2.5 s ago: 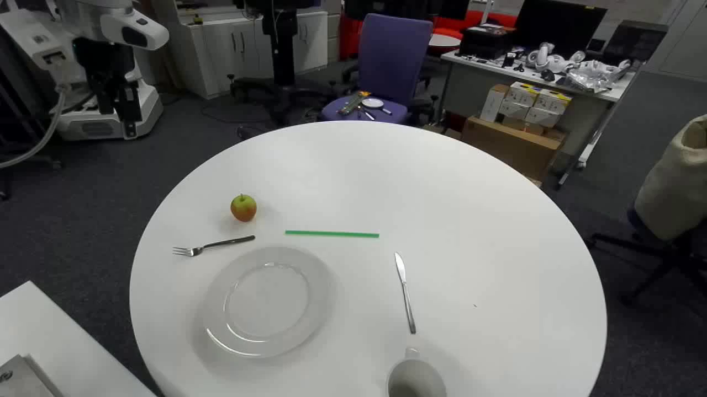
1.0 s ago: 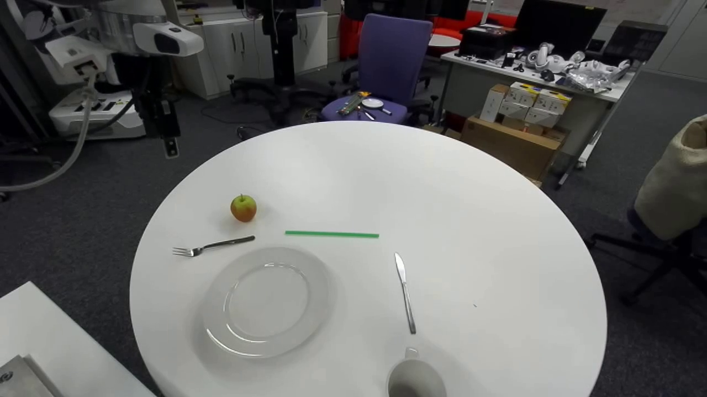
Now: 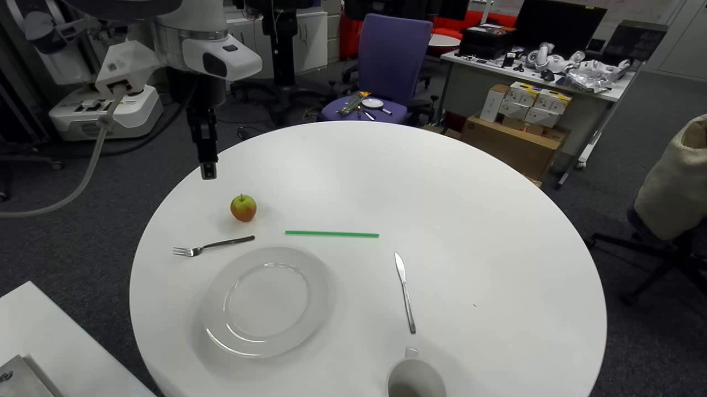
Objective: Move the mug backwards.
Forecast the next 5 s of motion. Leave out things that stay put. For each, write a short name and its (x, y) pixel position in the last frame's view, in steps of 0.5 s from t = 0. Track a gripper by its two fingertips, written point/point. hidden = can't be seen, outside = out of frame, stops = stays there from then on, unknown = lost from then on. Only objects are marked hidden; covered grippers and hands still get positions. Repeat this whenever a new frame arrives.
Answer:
gripper: (212, 178)/(206, 151) (217, 181)/(211, 154) (264, 201)/(264, 169) (305, 243)/(307, 206) (345, 289)/(340, 249) (345, 291)/(339, 251) (349, 295)/(341, 255) (378, 321)/(367, 280) (409, 337)/(383, 296) (412, 340)/(386, 299) (408, 356)/(384, 313)

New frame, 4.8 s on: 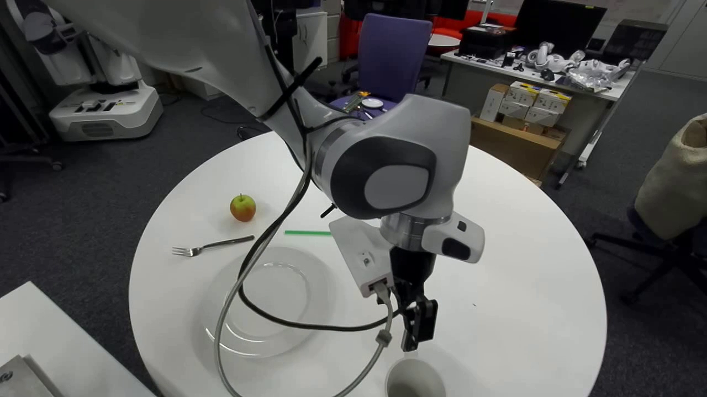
gripper: (409, 348)/(384, 306) (410, 369)/(385, 323) (411, 375)/(388, 328) (406, 361)/(386, 316) (408, 363)/(388, 317) (414, 373)/(395, 324) (408, 375)/(392, 324) (404, 378)/(389, 328) (404, 378)/(389, 328) (409, 384)/(391, 335) (411, 392)/(398, 358)

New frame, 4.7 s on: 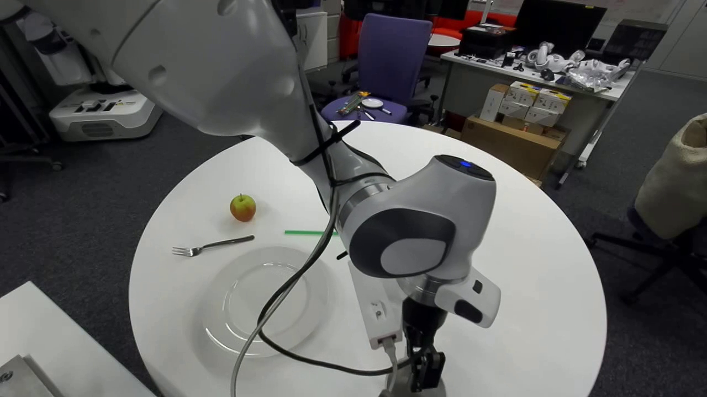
white mug: (415, 377) (421, 385) (423, 385) (426, 380) (417, 364) (403, 341) (389, 319) (385, 311) (382, 303) (381, 298) (391, 304)
gripper: (413, 389)/(394, 340) (408, 389)/(399, 365) (409, 390)/(401, 367) (416, 382)/(408, 361) (407, 356)/(400, 337) (398, 334)/(391, 317) (385, 309)/(381, 293) (373, 299)/(370, 284) (375, 290)/(372, 275) (376, 290)/(371, 276) (381, 296)/(370, 284)

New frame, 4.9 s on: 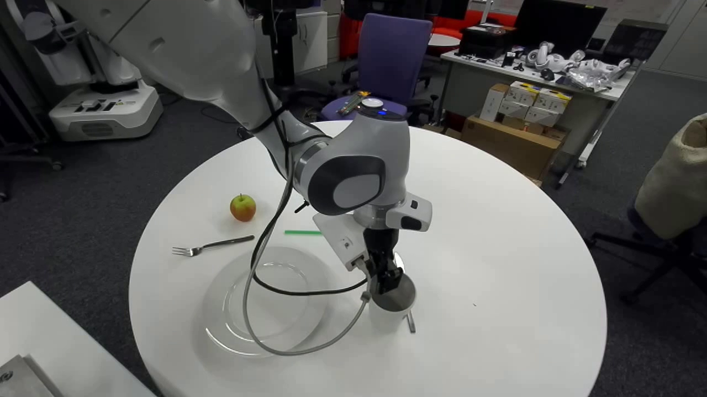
white mug: (391, 302) (391, 308) (383, 304) (371, 297) (367, 293) (363, 296) (360, 300) stops
gripper: (381, 294)/(372, 281) (377, 302)/(364, 291) (371, 299)/(360, 286) (366, 290)/(361, 275) (368, 284)/(369, 269) (365, 290)/(367, 275) (363, 294)/(365, 280) (363, 301)/(367, 277) (369, 305)/(369, 272) (367, 314)/(354, 281) (368, 312)/(353, 280)

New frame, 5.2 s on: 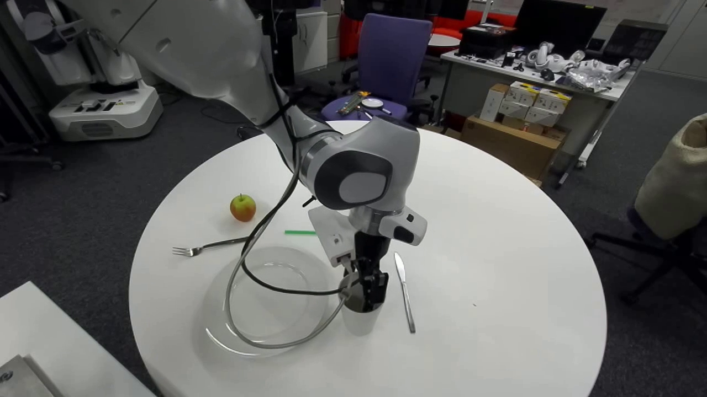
white mug: (361, 303) (361, 303) (363, 306) (365, 309) (360, 308) (352, 294) (357, 281) (359, 281) (356, 283) (361, 287) (376, 281)
gripper: (365, 311)/(349, 280) (360, 311)/(342, 280) (361, 309)/(344, 287) (354, 304)/(350, 299) (351, 300)/(349, 297) (348, 284)/(348, 280) (359, 270)/(360, 267) (364, 274)/(366, 270) (361, 277)/(364, 274) (366, 280)/(368, 277) (379, 273)/(381, 271)

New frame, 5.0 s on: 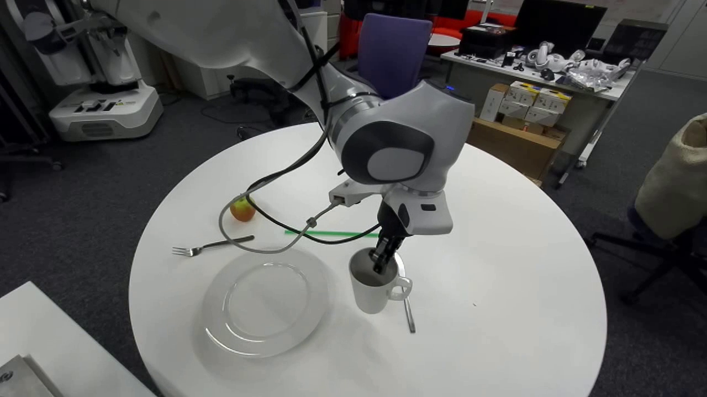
gripper: (379, 273)/(381, 271) (383, 272)/(385, 269) (381, 268)/(383, 265) (379, 265)/(381, 262) (377, 269)/(380, 267) (379, 272)/(382, 270) (377, 275)/(380, 273) (376, 278)/(379, 276) (376, 279)/(380, 276) (373, 278)/(393, 265) (373, 278)/(397, 257)

